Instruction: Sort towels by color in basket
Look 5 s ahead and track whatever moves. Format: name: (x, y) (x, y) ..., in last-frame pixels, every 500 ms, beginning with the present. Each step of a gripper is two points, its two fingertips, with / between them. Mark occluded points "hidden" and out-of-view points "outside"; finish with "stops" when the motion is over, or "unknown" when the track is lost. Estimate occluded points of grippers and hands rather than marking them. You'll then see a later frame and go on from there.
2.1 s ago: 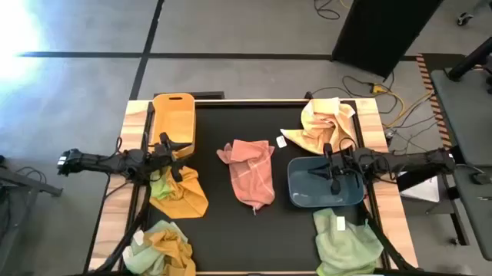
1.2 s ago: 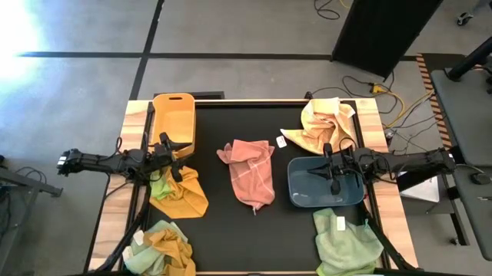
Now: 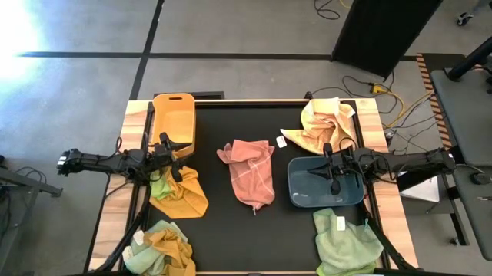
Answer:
pink towel: (250, 170) (250, 170) (250, 170) (250, 170) (252, 171) (257, 172) (256, 168) (211, 124) (175, 94) (174, 118) (173, 129)
left gripper: (192, 143)/(191, 156) (191, 140)/(192, 149) (207, 144)/(209, 154) (224, 147)/(225, 159) (238, 148)/(239, 162) (251, 148)/(252, 165) (251, 156)/(251, 159) (213, 117)/(214, 120) (183, 88)/(185, 91) (184, 98)/(186, 101) (184, 108)/(186, 110)

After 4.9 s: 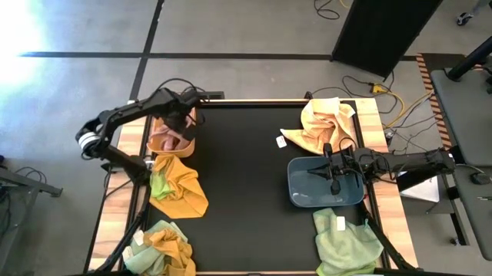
pink towel: (173, 129) (172, 129) (173, 129) (171, 127) (170, 124) (170, 123) (170, 123) (170, 123) (174, 120) stops
left gripper: (184, 108)/(187, 110) (181, 108)/(184, 110) (179, 106)/(184, 109) (173, 106)/(185, 114) (167, 108)/(181, 119) (163, 110)/(178, 122) (162, 107)/(178, 118) (167, 104)/(183, 115) (168, 93)/(184, 103) (175, 94)/(178, 97) (174, 109)/(178, 111)

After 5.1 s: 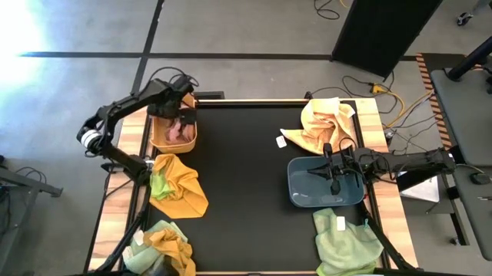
left gripper: (174, 112)/(178, 114) (168, 98)/(182, 108) (168, 102)/(182, 111) (169, 101)/(181, 112) (172, 133)/(173, 146) (176, 164)/(165, 180) (177, 176)/(165, 192) (181, 177)/(174, 188) (183, 176)/(177, 186) (183, 172)/(176, 186) (182, 175)/(172, 192)

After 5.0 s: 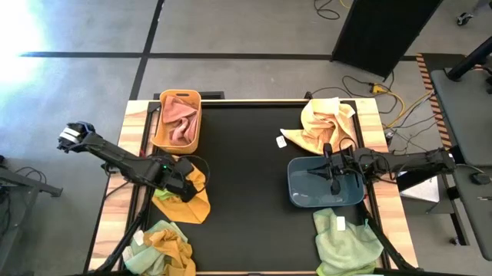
golden yellow towel: (183, 193) (183, 192) (196, 172) (203, 152) (198, 174) (209, 186) (214, 178) (191, 144) (167, 111) (177, 115) (177, 118)
lime green towel: (165, 188) (164, 189) hidden hidden hidden hidden hidden hidden (213, 191) stops
left gripper: (182, 175)/(172, 192) (181, 182)/(178, 187) (185, 166)/(184, 169) (183, 149)/(182, 152) (184, 162)/(183, 165) (186, 168)/(184, 171) (183, 159)/(181, 162) (172, 136)/(172, 139) (161, 113)/(162, 116) (163, 103)/(164, 106) (158, 98)/(160, 101)

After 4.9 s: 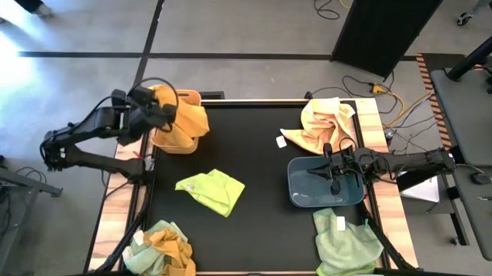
golden yellow towel: (179, 117) (167, 123) (167, 125) (174, 125) (173, 129) stops
left gripper: (159, 97)/(161, 100) (153, 105)/(155, 108) (159, 110)/(161, 113) (174, 114)/(176, 117) (180, 121)/(182, 124) (179, 121)/(185, 129) (177, 122)/(184, 130) (176, 122)/(182, 130) (174, 123)/(180, 130) stops

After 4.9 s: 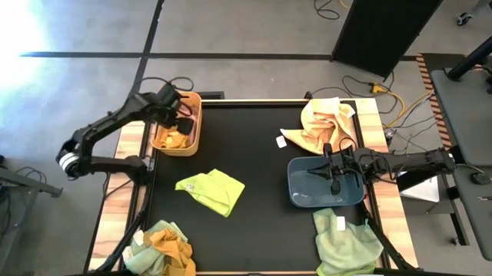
golden yellow towel: (173, 252) (173, 252) (173, 252) (173, 252) (173, 252) (175, 246) (186, 220) (193, 190) (176, 145) (160, 107) (172, 114)
pale green towel: (153, 248) (153, 248) (153, 248) (153, 248) (153, 248) (156, 245) (170, 231) (182, 218) (182, 214) stops
left gripper: (170, 110)/(177, 117) (187, 167)/(183, 177) (171, 248)/(156, 256) (172, 247)/(154, 256) (168, 249)/(159, 254) (166, 242)/(163, 244) (172, 205)/(170, 207) (171, 165)/(170, 168) (148, 114)/(149, 116) (132, 74)/(135, 76) (156, 82)/(158, 85)

